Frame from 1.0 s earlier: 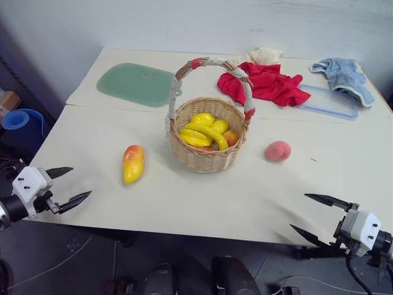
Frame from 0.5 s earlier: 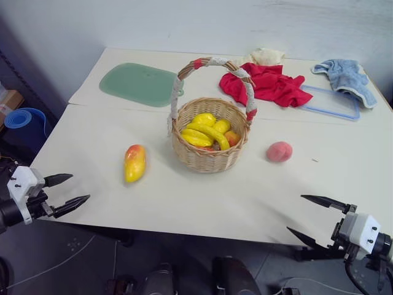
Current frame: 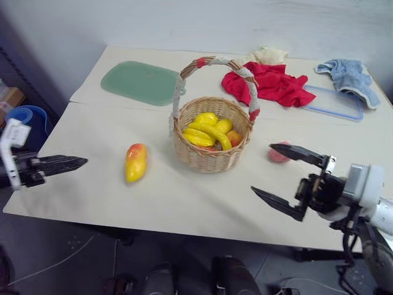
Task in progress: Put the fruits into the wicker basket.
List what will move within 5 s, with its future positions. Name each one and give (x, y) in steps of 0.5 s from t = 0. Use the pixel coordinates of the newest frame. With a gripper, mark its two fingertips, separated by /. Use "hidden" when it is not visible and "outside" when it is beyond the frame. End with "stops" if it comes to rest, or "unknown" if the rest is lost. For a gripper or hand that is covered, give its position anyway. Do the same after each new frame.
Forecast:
yellow-red mango: (134, 163) (147, 159) (172, 150) (193, 141) (215, 132) (216, 141) stops
pink peach: (279, 151) (279, 151) (279, 151) (279, 151) (279, 151) (279, 151) (279, 151) (279, 151) (282, 155) (255, 140) (204, 121)
left gripper: (85, 159)/(88, 160) (150, 158)/(154, 159) (174, 145)/(182, 151) (192, 127)/(205, 139) (209, 109)/(227, 127) (158, 131)/(162, 160) (151, 133)/(156, 163) (161, 120)/(168, 151) (168, 124)/(173, 155) (162, 122)/(170, 152) (147, 122)/(157, 148)
right gripper: (269, 145)/(251, 187) (262, 168)/(247, 208) (269, 160)/(250, 197) (277, 147)/(252, 181) (285, 135)/(254, 165) (361, 181)/(325, 195) (333, 147)/(306, 168) (279, 132)/(264, 147) (281, 142)/(268, 157) (259, 125)/(241, 141) (215, 99)/(190, 113)

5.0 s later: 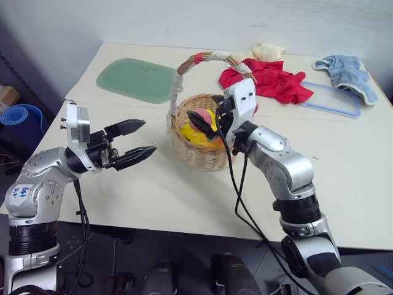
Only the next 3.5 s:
yellow-red mango: (216, 141) (216, 141) (216, 143) (216, 148) (305, 134) (339, 137) (347, 139) (354, 141)
pink peach: (200, 120) (188, 127) (190, 126) (199, 125) (302, 108) (339, 114) (350, 119) (360, 124)
wicker basket: (211, 123) (211, 123) (214, 124) (223, 128) (324, 121) (356, 129) (361, 136) (365, 143)
left gripper: (146, 122)/(157, 147) (141, 121)/(153, 146) (137, 121)/(150, 144) (147, 123)/(159, 148) (170, 119)/(178, 145) (168, 128)/(174, 154) (157, 141)/(163, 167) (146, 156)/(152, 183)
right gripper: (212, 97)/(187, 111) (230, 119)/(222, 145) (251, 100)/(243, 117) (247, 118)/(245, 124) (355, 120)/(351, 124) (387, 144)/(378, 153) (387, 174)/(371, 192) (378, 199)/(355, 227)

